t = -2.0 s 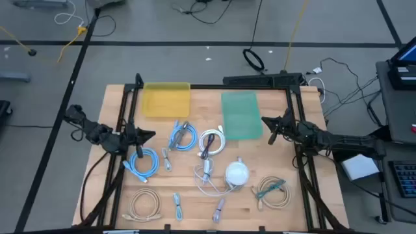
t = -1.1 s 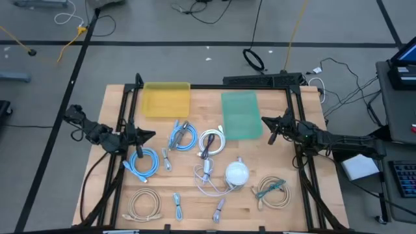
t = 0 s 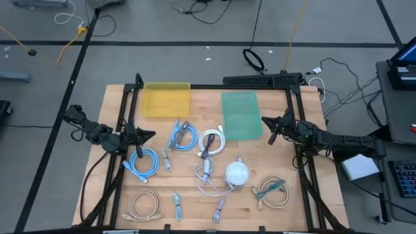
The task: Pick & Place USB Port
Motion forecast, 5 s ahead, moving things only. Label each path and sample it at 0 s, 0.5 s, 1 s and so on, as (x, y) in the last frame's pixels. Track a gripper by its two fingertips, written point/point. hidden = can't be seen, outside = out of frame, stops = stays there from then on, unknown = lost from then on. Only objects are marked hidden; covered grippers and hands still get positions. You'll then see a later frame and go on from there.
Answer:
robot's left gripper: (156, 134)/(156, 135) (156, 134)/(156, 135) (156, 134)/(156, 135) (156, 134)/(156, 135) (149, 117)/(150, 117) (113, 78)/(113, 78) (123, 72)/(123, 73) (132, 96)/(133, 97) (147, 127)/(148, 128) (163, 134)/(167, 139) (148, 146)/(149, 152)
robot's right gripper: (261, 121)/(261, 121) (261, 121)/(261, 121) (261, 121)/(261, 121) (265, 112)/(265, 112) (310, 94)/(310, 94) (311, 84)/(311, 84) (265, 81)/(267, 79) (253, 87)/(255, 85) (247, 91)/(249, 89) (248, 97)/(250, 94) (247, 99)/(250, 96)

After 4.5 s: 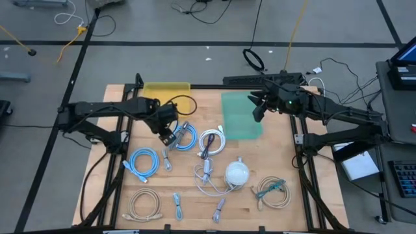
coiled blue cable: (142, 163) (143, 163) (143, 164) (145, 164) (152, 163) (155, 164) (154, 165) (153, 167) (156, 152) (166, 112) (170, 98)
small light grey cable bundle: (166, 159) (166, 159) (166, 159) (167, 159) (169, 160) (181, 164) stops
robot's left gripper: (163, 134)/(167, 139) (148, 146)/(149, 152) (140, 151)/(142, 157) (142, 154)/(145, 159) (150, 152)/(152, 154) (155, 153)/(160, 157) (149, 148)/(155, 156) (148, 153)/(152, 160) (146, 147)/(146, 148) (153, 109)/(154, 109) (161, 97)/(162, 97)
robot's right gripper: (248, 97)/(250, 94) (247, 99)/(250, 96) (248, 100)/(250, 97) (247, 101)/(249, 98) (245, 101)/(247, 98) (244, 102)/(246, 98) (244, 103)/(246, 100) (244, 103)/(246, 100) (243, 103)/(245, 100) (242, 103)/(244, 100) (240, 116)/(241, 112)

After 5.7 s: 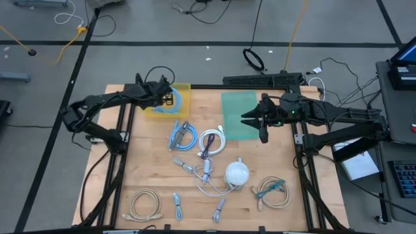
grey USB hub: (179, 135) (179, 135) (179, 135) (179, 135) (179, 135) (179, 135) (192, 124) (207, 110) (217, 112) (224, 115) (230, 117)
robot's left gripper: (157, 100)/(159, 100) (165, 87)/(171, 88) (172, 123)/(177, 126) (171, 138)/(177, 141) (174, 134)/(180, 137) (179, 137)/(180, 138) (196, 111)/(196, 111) (212, 109)/(212, 109) (218, 116)/(218, 116) (231, 123)/(231, 123) (230, 118)/(231, 118)
robot's right gripper: (241, 122)/(241, 117) (241, 121)/(241, 117) (241, 120)/(241, 116) (239, 120)/(239, 116) (239, 121)/(239, 117) (239, 121)/(239, 117) (236, 114)/(236, 111) (229, 106)/(226, 107) (225, 109)/(221, 109) (224, 109)/(220, 109) (224, 112)/(222, 112)

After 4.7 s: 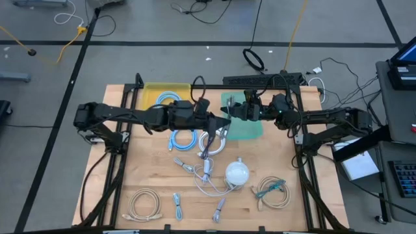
grey USB hub: (228, 116) (231, 117) (247, 116) (251, 118) (245, 117) (246, 122) (249, 130) (248, 129) (248, 129) (248, 130) (246, 125)
robot's left gripper: (230, 119)/(230, 120) (228, 118)/(229, 120) (195, 109)/(197, 110) (194, 108)/(196, 110) (196, 108)/(198, 111) (196, 108)/(198, 110) (196, 107)/(198, 109) (195, 108)/(198, 110) (195, 110)/(197, 112) stops
robot's right gripper: (225, 111)/(221, 111) (224, 111)/(223, 111) (240, 112)/(241, 112) (243, 112)/(246, 111) (242, 111)/(247, 109) (246, 113)/(246, 113) (244, 125)/(244, 124) (247, 130)/(250, 125) (252, 133)/(255, 125) (254, 131)/(256, 125) (253, 127)/(253, 126)

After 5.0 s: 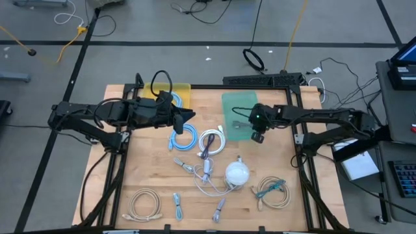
grey USB hub: (246, 125) (241, 127) (236, 128) (228, 128) stops
robot's left gripper: (194, 111)/(196, 113) (197, 112)/(200, 114) (199, 115)/(201, 117) (198, 116)/(201, 119) (186, 140)/(189, 142) (190, 155)/(192, 157) (184, 142)/(187, 150) (184, 137)/(187, 144) (182, 140)/(184, 148) (183, 143)/(184, 151) (183, 147)/(184, 148)
robot's right gripper: (253, 127)/(253, 126) (243, 113)/(244, 113) (230, 126)/(232, 125) (227, 128)/(231, 125) (232, 121)/(232, 118) (252, 108)/(251, 105) (249, 111)/(247, 108) stops

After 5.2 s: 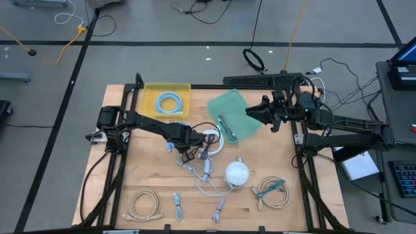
coiled blue cable: (181, 136) (177, 124) (172, 111) (169, 101) stops
robot's left gripper: (183, 146)/(183, 147) (186, 133)/(186, 134) (172, 100)/(173, 100) (177, 96)/(178, 96) (176, 105)/(176, 106) (177, 100)/(182, 102) (177, 113)/(177, 114) (171, 115)/(171, 115) (180, 113)/(180, 113) (195, 131)/(195, 131) (197, 146)/(202, 148)

